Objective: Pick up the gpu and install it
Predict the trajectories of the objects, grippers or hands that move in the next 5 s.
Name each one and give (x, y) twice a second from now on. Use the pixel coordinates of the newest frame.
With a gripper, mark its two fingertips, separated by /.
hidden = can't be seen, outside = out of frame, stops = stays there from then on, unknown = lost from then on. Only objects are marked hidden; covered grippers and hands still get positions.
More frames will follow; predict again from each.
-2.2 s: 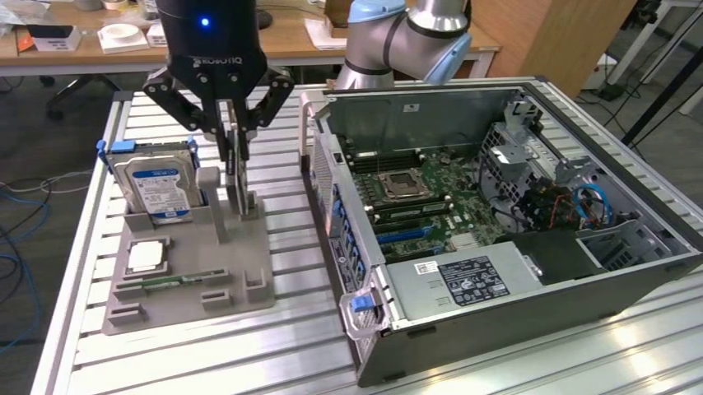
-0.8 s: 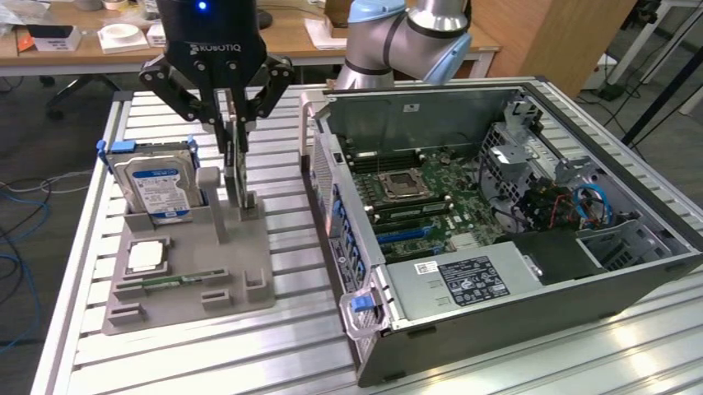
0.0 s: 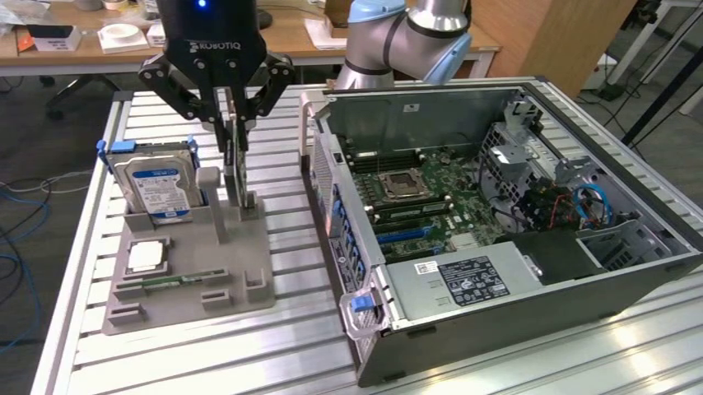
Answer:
graphics card: (235, 153) (238, 152) (240, 152) (243, 152) (247, 151) (250, 151) (254, 151) (258, 150) (261, 149) (264, 149) (268, 149)
gripper: (242, 149)/(226, 150) (243, 149)/(227, 150) (246, 148)/(231, 149) (250, 148)/(235, 149) (254, 148)/(239, 149) (258, 147)/(242, 148) (262, 147)/(247, 148) (265, 147)/(250, 148) (268, 146)/(253, 147) (271, 146)/(256, 147) (274, 146)/(259, 147)

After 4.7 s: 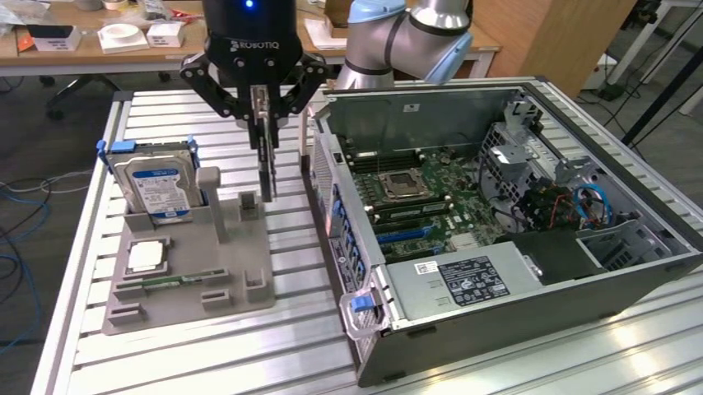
graphics card: (266, 149) (270, 149) (274, 148) (279, 148) (284, 147) (288, 147) (293, 147) (298, 146) (304, 146) (309, 145) (314, 145)
gripper: (272, 146)/(257, 147) (276, 146)/(261, 147) (281, 145)/(266, 146) (286, 145)/(271, 146) (290, 144)/(276, 145) (295, 144)/(280, 145) (299, 144)/(284, 144) (303, 143)/(289, 144) (307, 143)/(293, 144) (312, 142)/(297, 143) (317, 142)/(303, 143)

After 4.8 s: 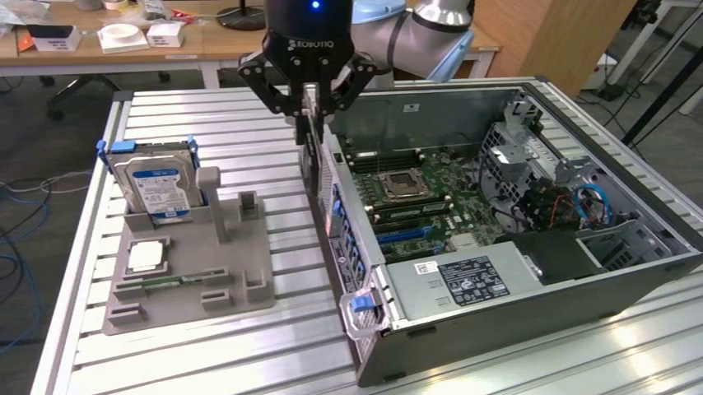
graphics card: (312, 145) (316, 144) (321, 144) (325, 143) (330, 143) (337, 142) (345, 141) (352, 141) (360, 140) (368, 140) (376, 139)
gripper: (315, 142)/(301, 143) (320, 142)/(306, 142) (326, 141)/(312, 142) (331, 141)/(317, 141) (333, 139)/(319, 140) (340, 138)/(326, 138) (348, 137)/(334, 138) (354, 137)/(340, 137) (362, 136)/(348, 136) (370, 135)/(357, 136) (377, 134)/(364, 135)

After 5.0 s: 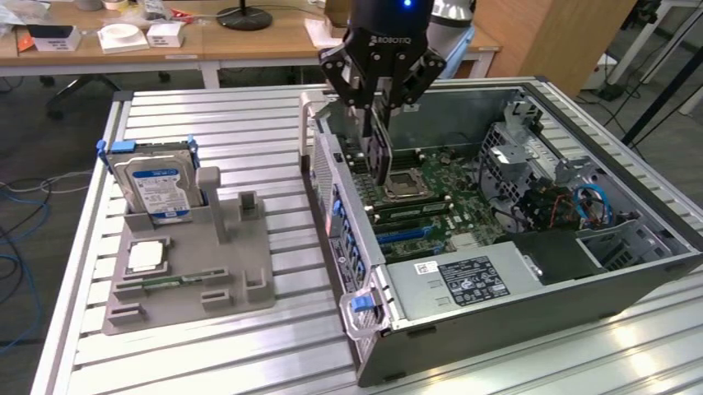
graphics card: (376, 139) (383, 138) (390, 137) (396, 136) (402, 136) (409, 136) (414, 135) (421, 134) (428, 133) (434, 132) (441, 131)
gripper: (377, 134)/(364, 135) (384, 134)/(371, 134) (390, 133)/(377, 134) (396, 133)/(383, 133) (402, 132)/(389, 133) (408, 132)/(396, 132) (414, 131)/(401, 132) (421, 130)/(409, 131) (429, 130)/(417, 130) (437, 129)/(425, 130) (444, 128)/(433, 129)

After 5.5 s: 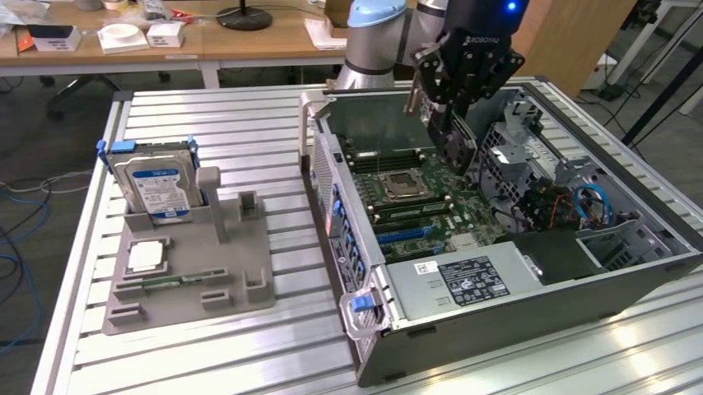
graphics card: (447, 131) (452, 130) (457, 129) (463, 129) (467, 128) (471, 127) (476, 126) stops
gripper: (451, 128)/(439, 129) (457, 127)/(445, 128) (462, 126)/(450, 128) (467, 126)/(456, 127) (472, 126)/(461, 127) (477, 125)/(466, 126) (482, 125)/(471, 126) stops

